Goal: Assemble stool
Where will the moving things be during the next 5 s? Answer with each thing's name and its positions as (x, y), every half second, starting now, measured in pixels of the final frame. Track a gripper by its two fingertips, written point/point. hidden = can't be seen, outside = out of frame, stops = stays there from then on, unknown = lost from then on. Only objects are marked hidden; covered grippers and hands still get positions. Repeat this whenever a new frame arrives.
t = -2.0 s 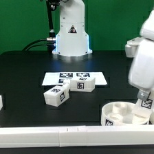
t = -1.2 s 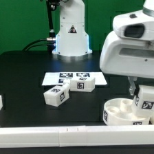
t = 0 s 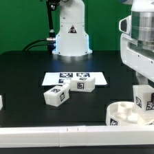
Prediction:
round white stool seat: (130, 116) (129, 112) (128, 115) (128, 117) (128, 117) (128, 117) (128, 117) (128, 116) (130, 116) stops
white tagged stool leg: (145, 103) (149, 104) (145, 103) (143, 102) (143, 102) (143, 102) (143, 102) (143, 102) (146, 103) (148, 104) (149, 106)
gripper: (146, 94)/outside outside outside (153, 78)/outside (142, 82)/outside (136, 83)/outside (129, 95)/outside (136, 94)/outside (141, 93)/(153, 98) (146, 93)/(153, 99) (153, 94)/(151, 99)

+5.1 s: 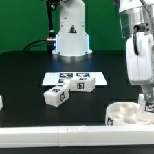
white tagged stool leg: (149, 106) (149, 106) (149, 106) (149, 106) (149, 106) (149, 106) (149, 106) (144, 107) (138, 108) (129, 108) (123, 107)
gripper: (153, 94)/(151, 99) (149, 88)/outside (145, 88)/outside (144, 91)/outside (145, 90)/outside (148, 97)/outside (151, 105)/outside (145, 103)/outside (133, 108)/(149, 106) (122, 106)/(140, 109) (116, 103)/(131, 109)

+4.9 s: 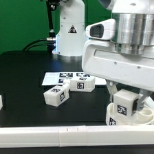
white tagged stool leg: (125, 107) (117, 106) (115, 105) stops
gripper: (119, 105)/(136, 109) (111, 101)/(119, 107) (104, 91)/(119, 99) (99, 81)/(115, 88) (95, 82)/(117, 89) (91, 83)/(120, 88) (70, 71)/(96, 73) (70, 72)/(95, 74) (54, 73)/(75, 75) (38, 83)/(59, 84) (38, 85)/(57, 89)

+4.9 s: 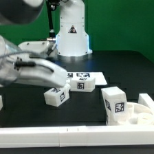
white tagged stool leg: (57, 95) (57, 95) (57, 95) (60, 74) (76, 64) (102, 61) (128, 61) (153, 68) (153, 76) (153, 83) (153, 88)
gripper: (35, 84)/(55, 86) (42, 93)/(60, 100) (44, 95)/(61, 102) (50, 81)/(59, 84) (54, 70)/(65, 71) (97, 47)/(113, 49) (118, 57)/(134, 57) (151, 63)/outside (147, 69)/outside (149, 77)/outside (149, 80)/outside

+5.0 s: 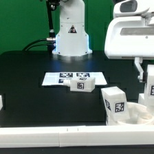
white tagged stool leg: (153, 88) (151, 94) (153, 91) (149, 93) (148, 98) (147, 100) stops
gripper: (149, 80)/outside (145, 88)/outside (148, 85)/outside (143, 86)/outside (141, 92)/outside (142, 92)/outside (135, 91)/outside (121, 85)/outside (127, 82)/outside (124, 77)/outside (137, 89)/outside

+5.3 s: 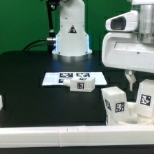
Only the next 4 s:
white tagged stool leg: (146, 100) (147, 101) (149, 102) (149, 103) stops
gripper: (136, 91)/outside (142, 92)/outside (149, 92)/outside (153, 93)/(151, 98) (152, 91)/(153, 101) (151, 80)/outside (144, 82)/outside (141, 85)/outside (140, 88)/outside

